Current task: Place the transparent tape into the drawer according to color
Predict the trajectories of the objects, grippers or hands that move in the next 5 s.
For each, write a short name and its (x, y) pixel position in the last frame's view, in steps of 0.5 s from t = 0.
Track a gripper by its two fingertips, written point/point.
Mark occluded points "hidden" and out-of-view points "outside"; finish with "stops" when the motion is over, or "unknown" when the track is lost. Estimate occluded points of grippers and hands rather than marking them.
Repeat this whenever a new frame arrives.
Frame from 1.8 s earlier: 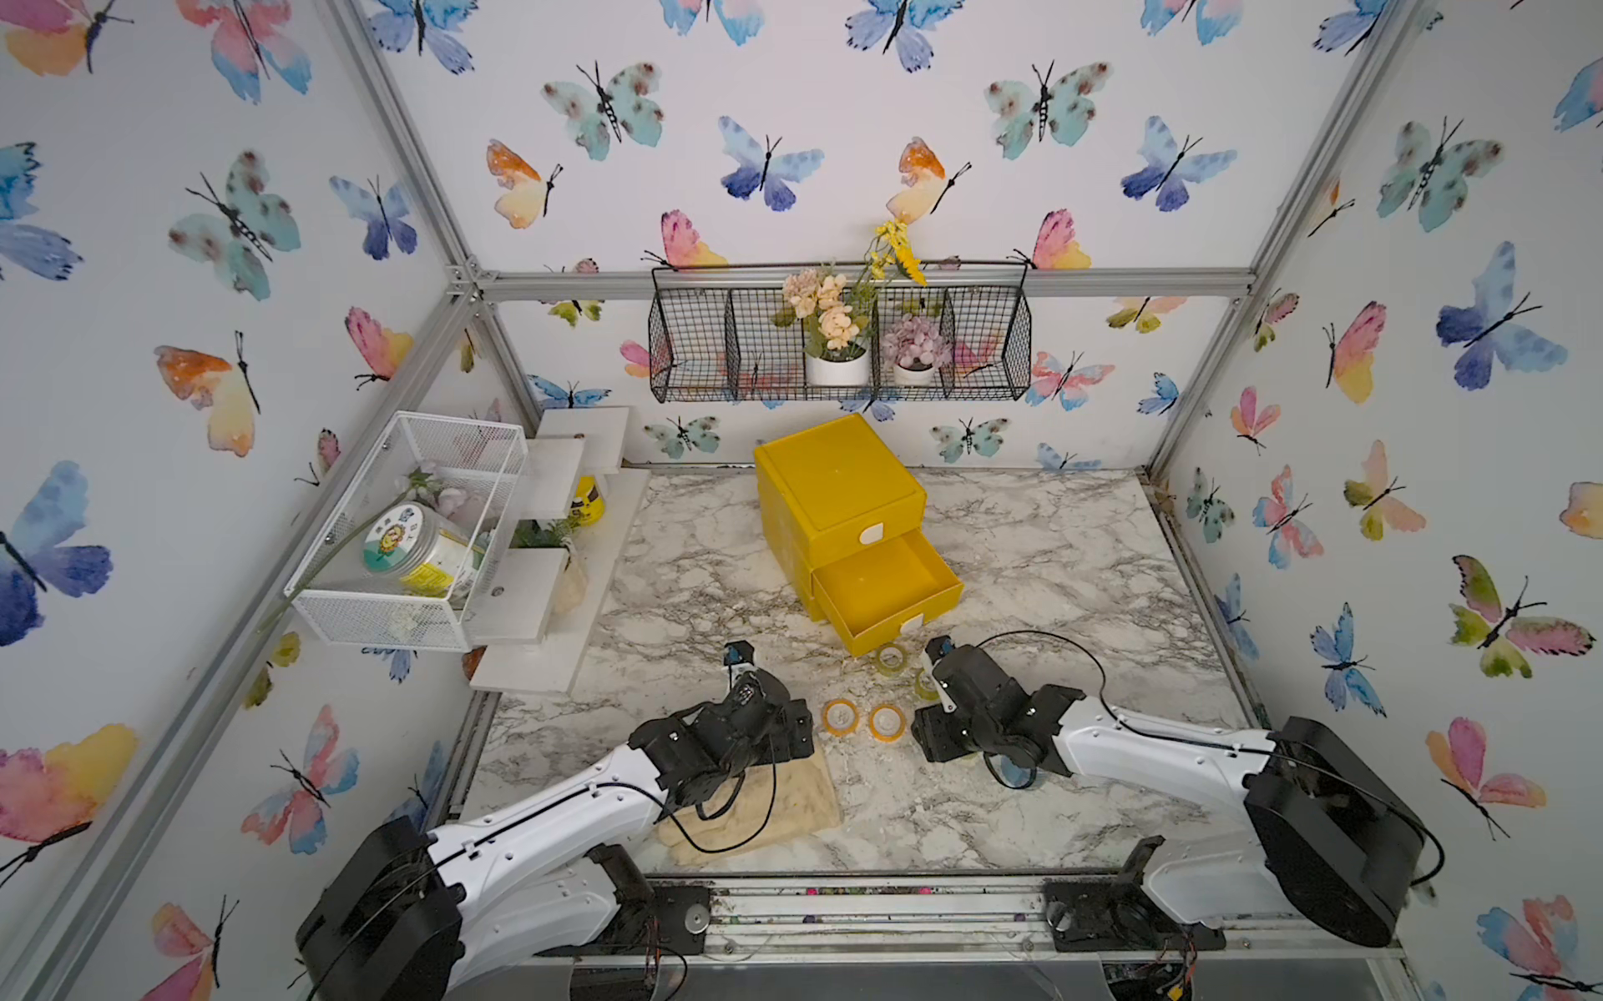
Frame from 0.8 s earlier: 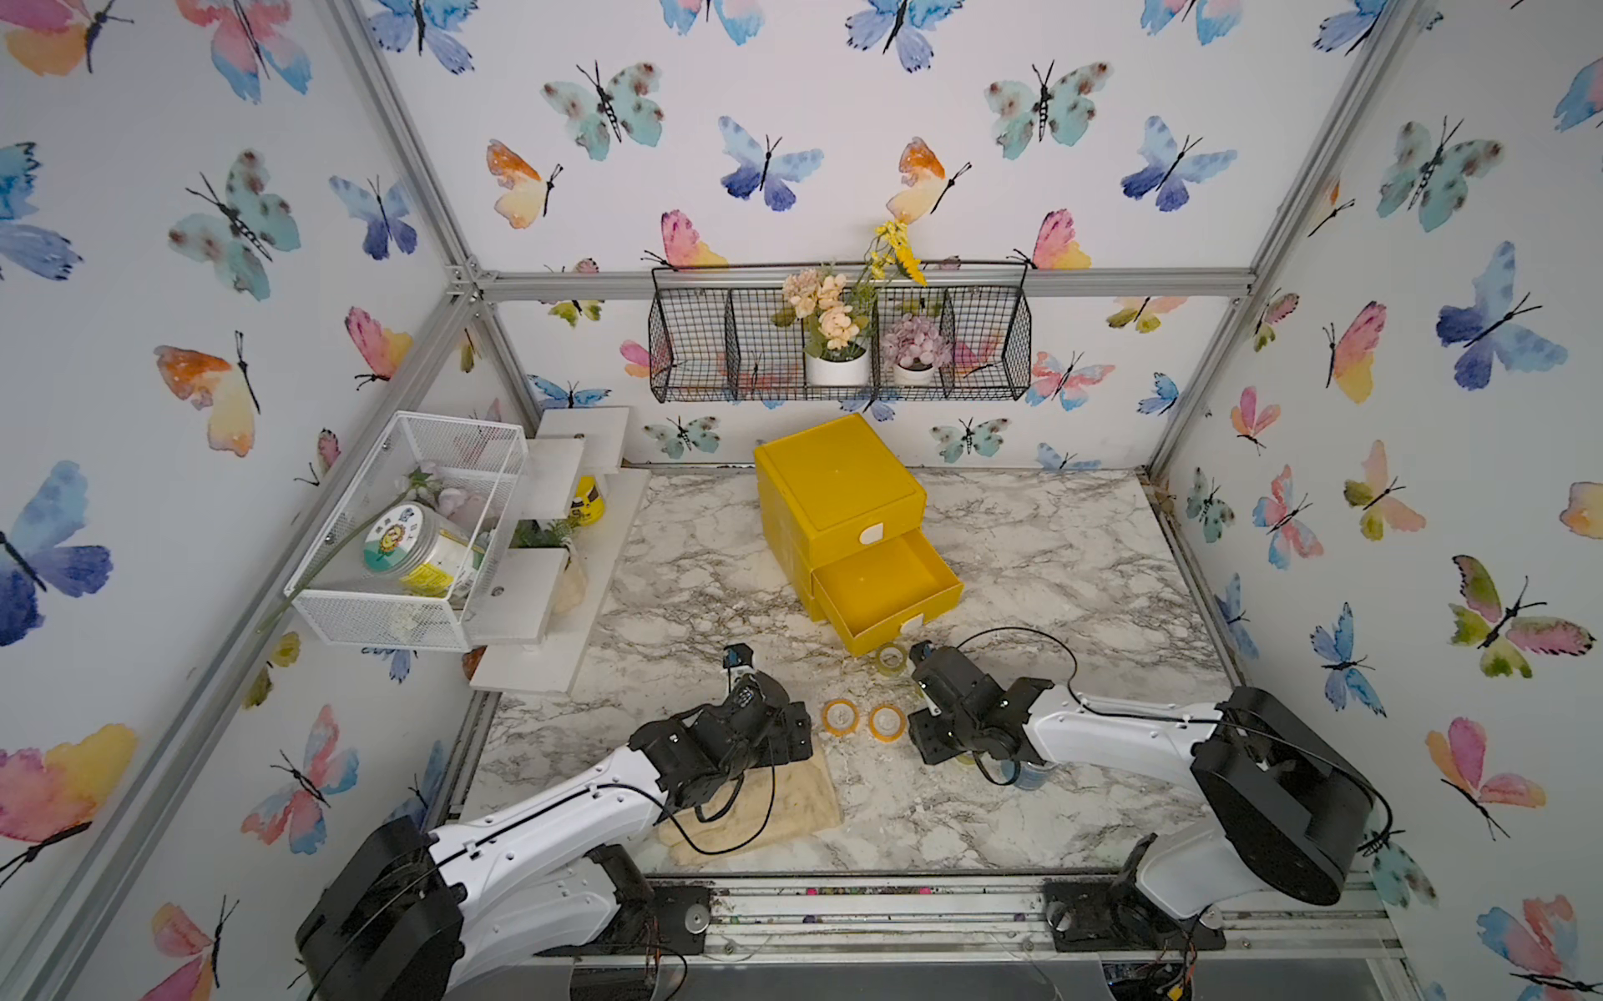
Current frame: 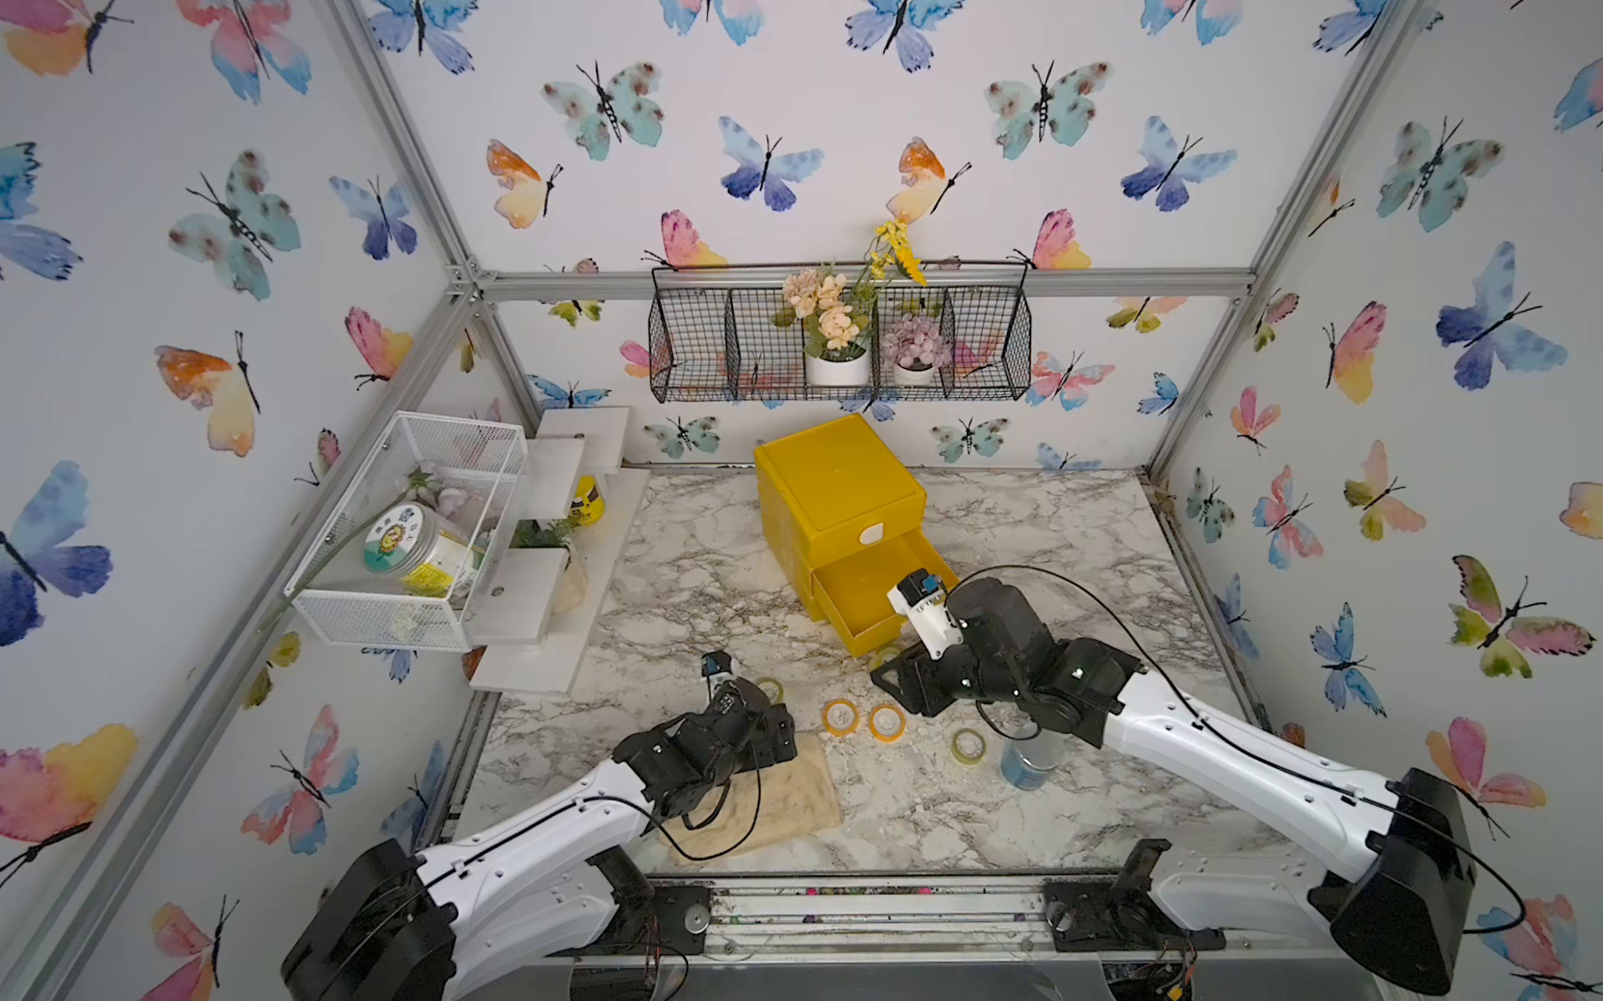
robot's left gripper: (729, 737)/(791, 724) (728, 737)/(790, 723) (727, 738)/(789, 724) (725, 738)/(787, 724) (730, 719)/(793, 706) (732, 699)/(787, 689) (741, 699)/(785, 694) (743, 702)/(774, 698) (768, 634)/(800, 631) (847, 584)/(878, 585) (851, 598)/(888, 600)
robot's right gripper: (875, 676)/(897, 661) (889, 576)/(915, 568) (886, 576)/(916, 566) (884, 569)/(917, 559) (911, 588)/(943, 577) (925, 612)/(957, 601) (930, 616)/(962, 605) (933, 616)/(966, 605) (943, 611)/(978, 601) (963, 619)/(1000, 611) (967, 624)/(1004, 617)

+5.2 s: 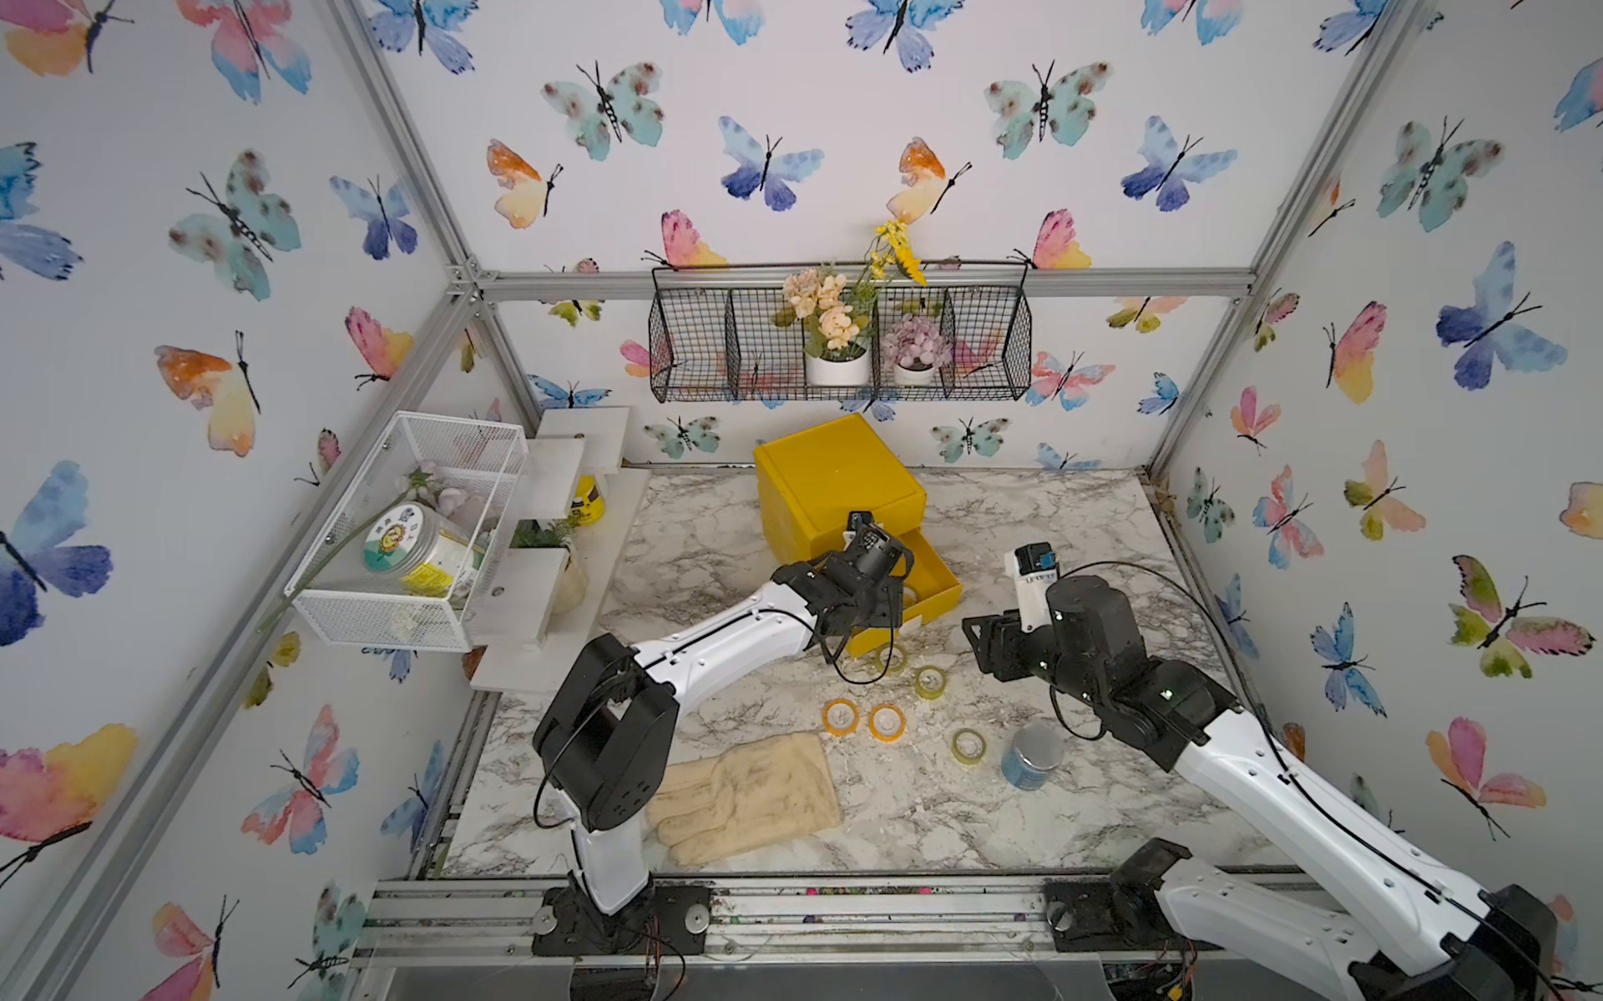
yellow-green tape roll: (967, 746) (967, 746) hidden hidden hidden hidden hidden hidden hidden (877, 591) (877, 591)
robot's left gripper: (848, 594)/(892, 597) (833, 597)/(895, 601) (765, 681)/(831, 681) (760, 687)/(826, 686) (758, 695)/(824, 693) (755, 700)/(820, 699) (747, 706)/(813, 703) (738, 715)/(804, 710) (730, 718)/(796, 712) (730, 717)/(796, 711) (814, 693)/(882, 703)
robot's right gripper: (967, 624)/(1005, 617) (955, 665)/(986, 656) (929, 757)/(956, 746) (950, 750)/(985, 746) (952, 749)/(988, 746) (946, 738)/(977, 735) (939, 704)/(966, 701) (889, 559)/(915, 555) (868, 572)/(896, 567) (864, 565)/(899, 558) (935, 592)/(971, 590)

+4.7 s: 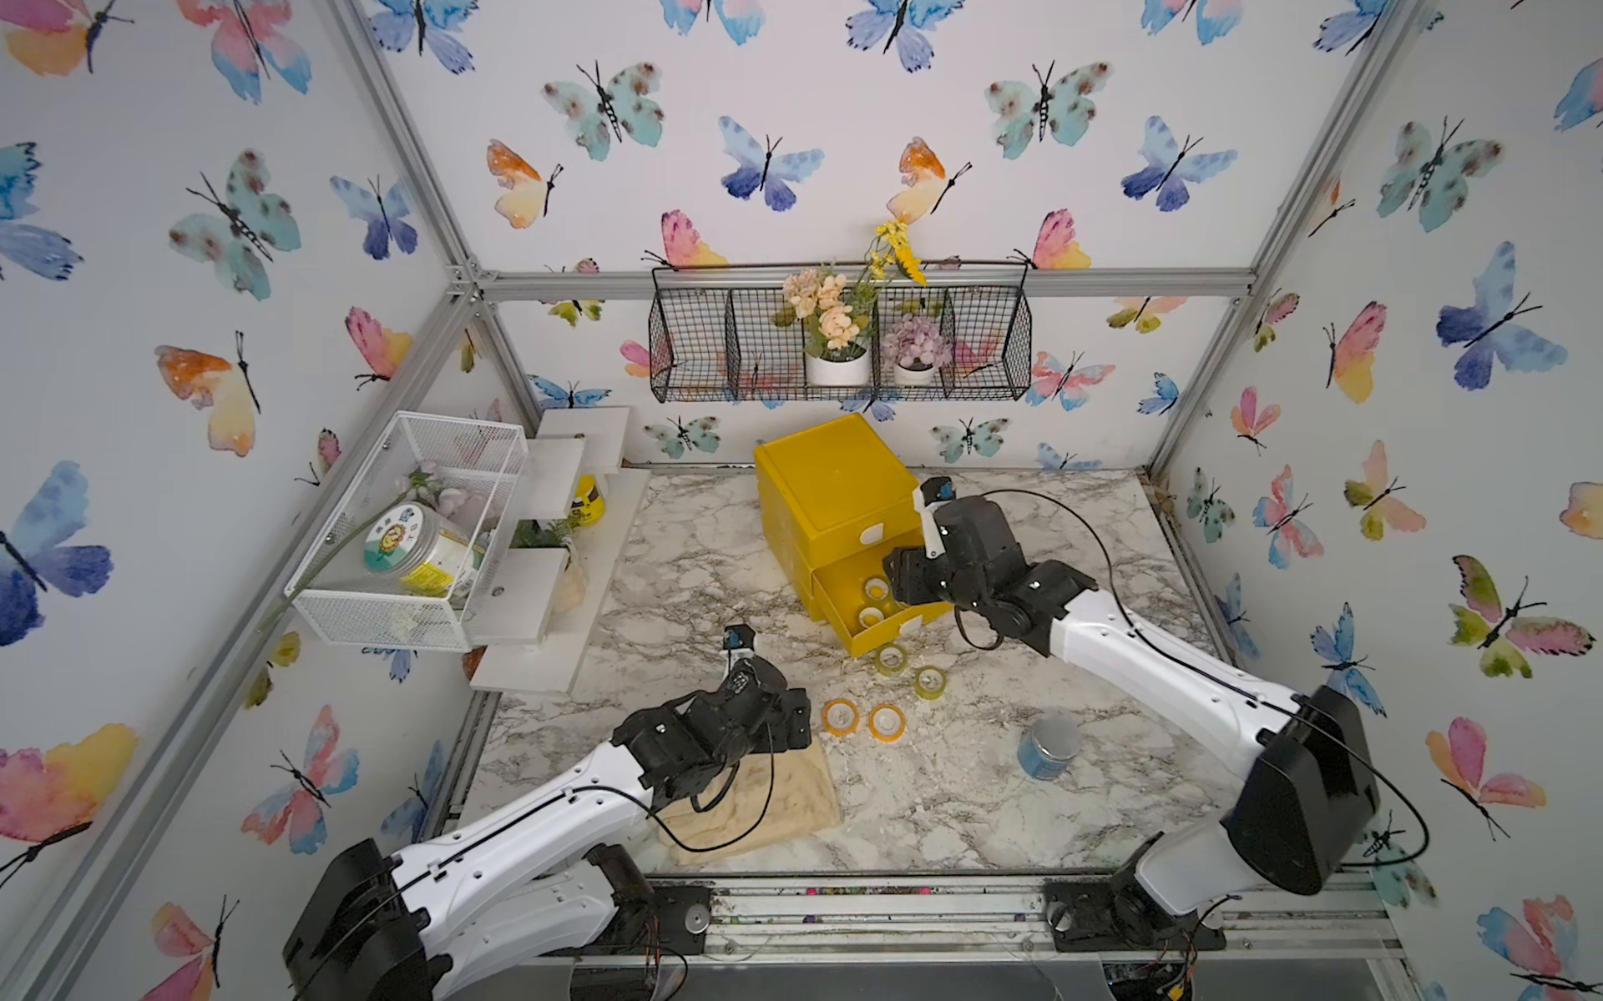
robot's left gripper: (744, 710)/(810, 707) (867, 690)/(931, 709) (916, 687)/(964, 704) (912, 691)/(956, 704) (918, 682)/(961, 695) (920, 675)/(953, 687) (905, 697)/(934, 707) (878, 609)/(909, 614) (852, 589)/(881, 590) (847, 594)/(893, 597) (834, 619)/(894, 623)
robot's right gripper: (887, 561)/(922, 556) (975, 612)/(1012, 615) (1019, 618)/(1057, 626) (1028, 617)/(1066, 625) (1032, 616)/(1070, 624) (1034, 615)/(1073, 623) (1035, 615)/(1073, 623) (1032, 615)/(1070, 623) (1015, 620)/(1053, 627) (983, 631)/(1021, 633) (926, 685)/(958, 680)

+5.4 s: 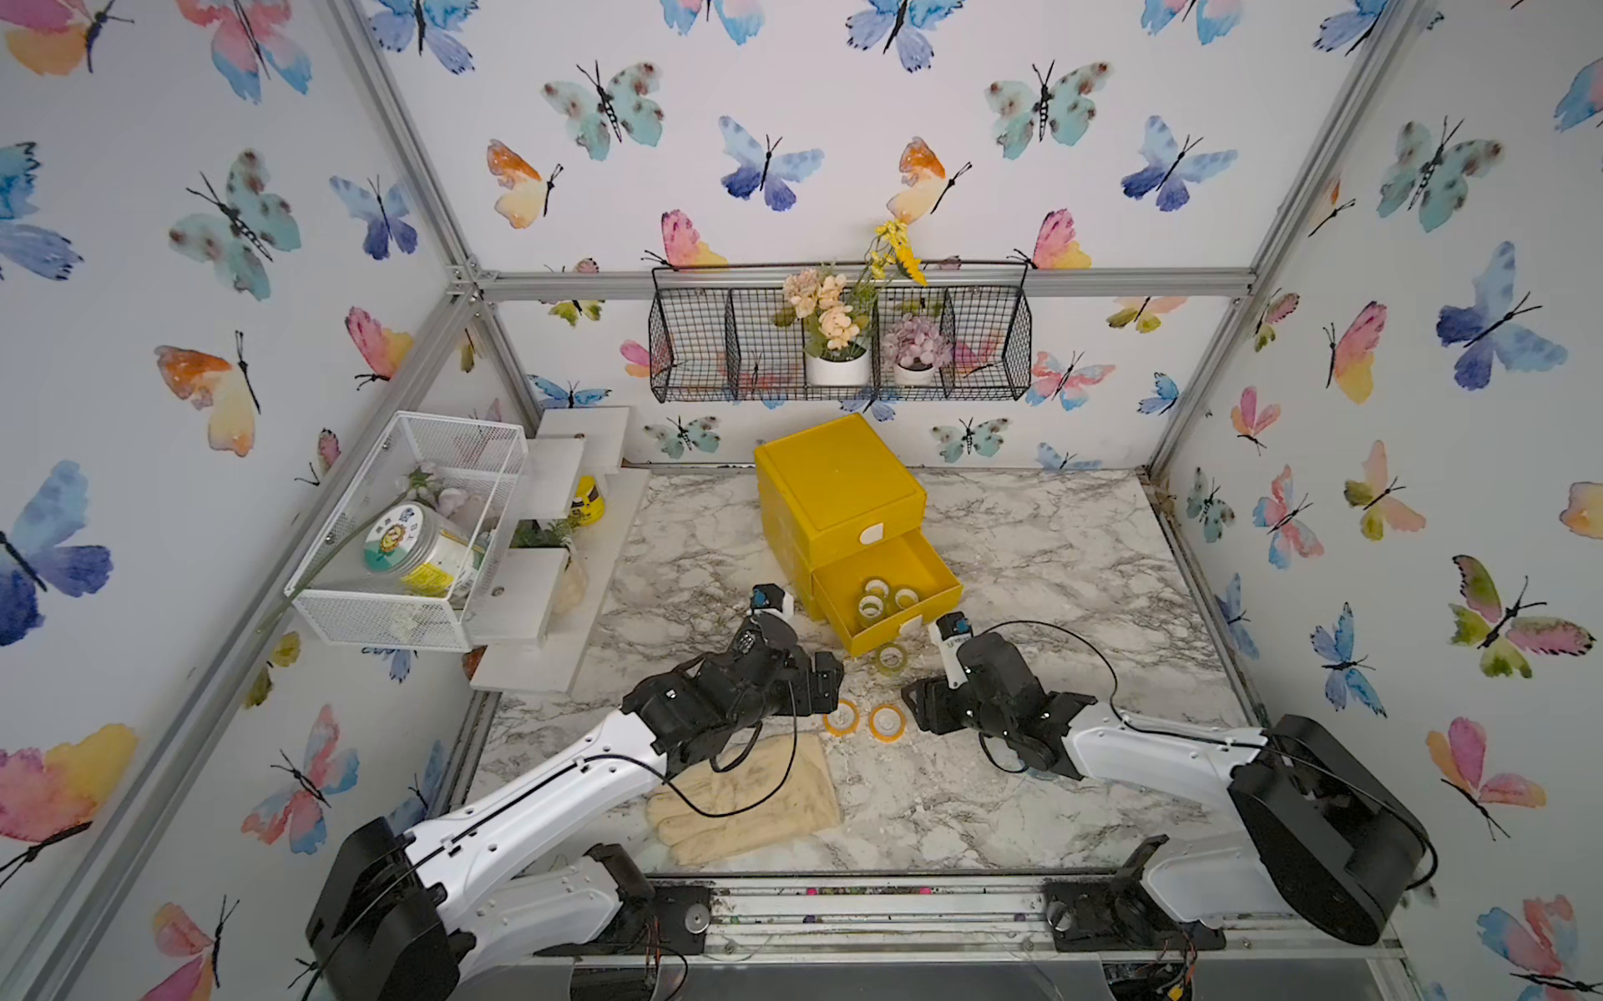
yellow-green tape roll: (889, 658) (888, 658) (887, 658) (892, 658) (902, 673) (900, 619) (899, 566) stops
robot's left gripper: (780, 671)/(841, 671) (754, 706)/(814, 701) (750, 707)/(811, 702) (750, 709)/(811, 704) (748, 713)/(809, 708) (744, 717)/(805, 711) (743, 715)/(804, 709) (743, 715)/(804, 709) (737, 707)/(797, 697) (752, 572)/(809, 556) (776, 543)/(831, 529)
robot's right gripper: (902, 689)/(932, 681) (884, 678)/(916, 668) (871, 665)/(904, 654) (879, 666)/(903, 658) (892, 680)/(912, 669) (885, 564)/(908, 556) (889, 569)/(912, 563) (883, 564)/(912, 558) (894, 556)/(919, 552) (918, 612)/(938, 609) (910, 630)/(928, 628)

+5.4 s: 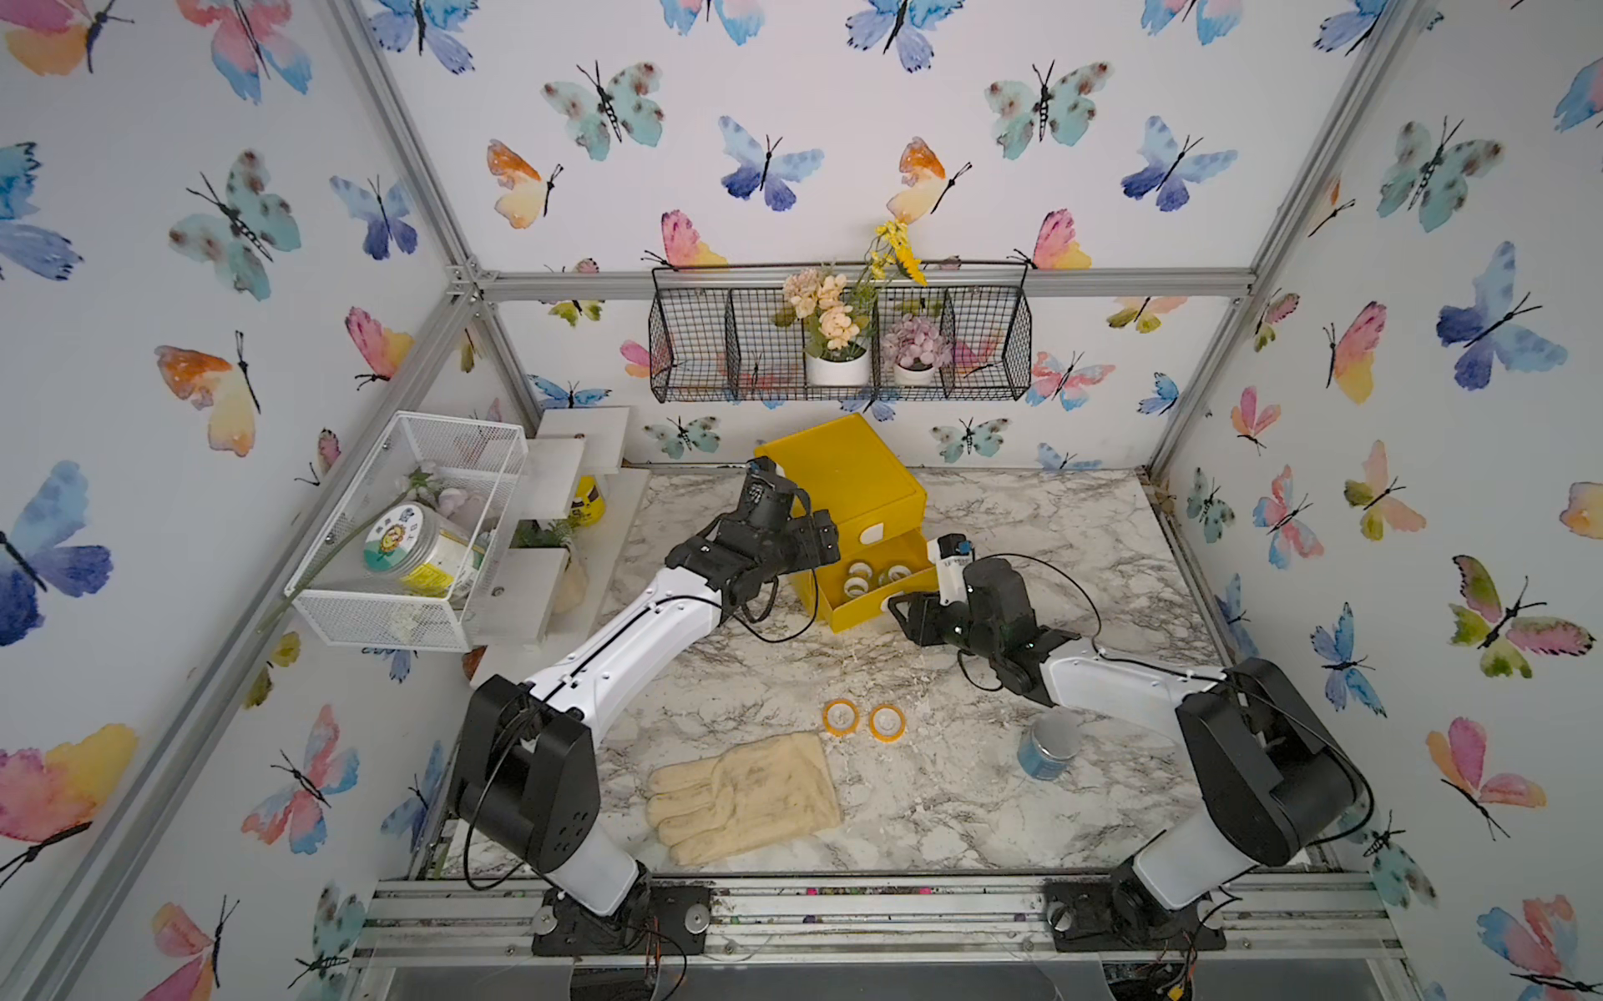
yellow drawer: (867, 568) (850, 541) (842, 531) stops
robot's left gripper: (776, 543)/(831, 529) (778, 543)/(833, 530) (779, 542)/(833, 529) (779, 542)/(833, 529) (779, 542)/(833, 529) (780, 542)/(834, 529) (781, 542)/(835, 530) (783, 543)/(836, 530) (773, 585)/(826, 573) (773, 581)/(827, 569) (761, 548)/(818, 535)
robot's right gripper: (889, 598)/(906, 597) (868, 566)/(885, 565) (862, 562)/(884, 562) (867, 591)/(887, 597) (861, 590)/(874, 604) (861, 586)/(870, 604) (859, 575)/(866, 592) (859, 575)/(865, 590) (864, 581)/(868, 591) (873, 589)/(879, 604) (869, 572)/(879, 589)

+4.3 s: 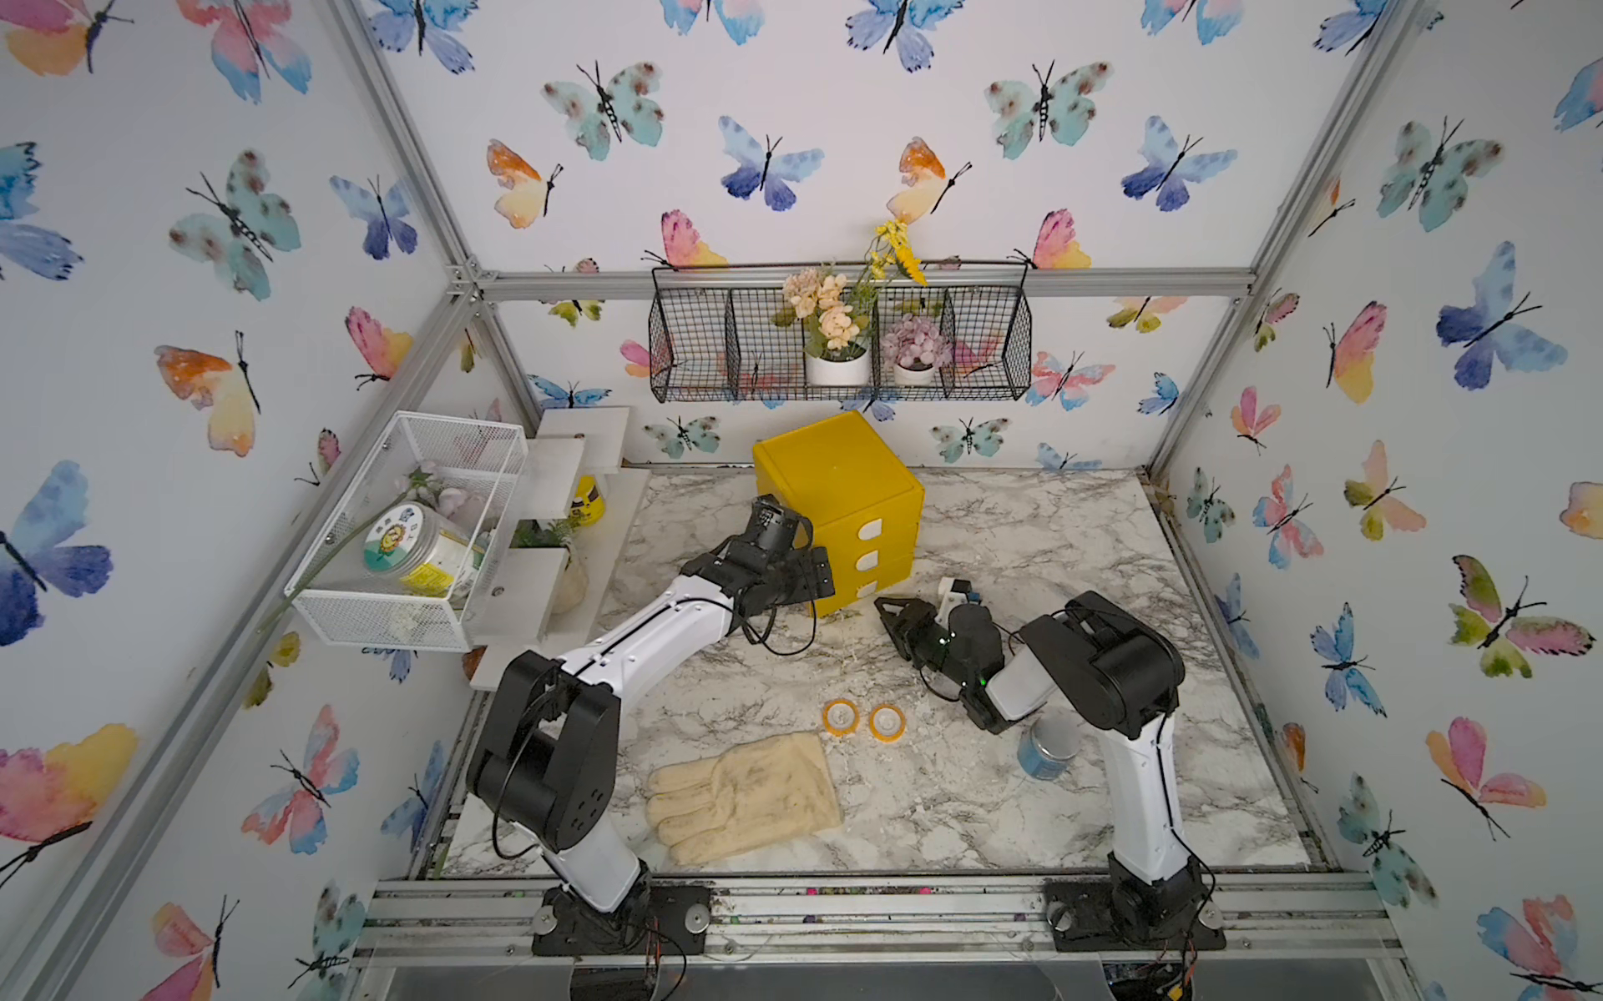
yellow drawer: (842, 556) (842, 556) (841, 555) (840, 554) (839, 553) (844, 566) (862, 588) (872, 603) stops
robot's left gripper: (773, 582)/(827, 571) (769, 567)/(824, 555) (754, 519)/(811, 502) (758, 519)/(812, 503) (761, 518)/(812, 502) (761, 517)/(813, 501) (762, 516)/(814, 500) (762, 515)/(815, 499) (761, 526)/(819, 512) (750, 624)/(814, 617) (730, 706)/(792, 696)
robot's right gripper: (874, 596)/(878, 608) (867, 572)/(875, 587) (869, 574)/(880, 593) (864, 564)/(877, 582) (861, 568)/(872, 584) (869, 581)/(880, 595) (890, 609)/(901, 623) (903, 623)/(920, 640) (909, 604)/(935, 619) (905, 638)/(934, 638) (870, 733)/(901, 717)

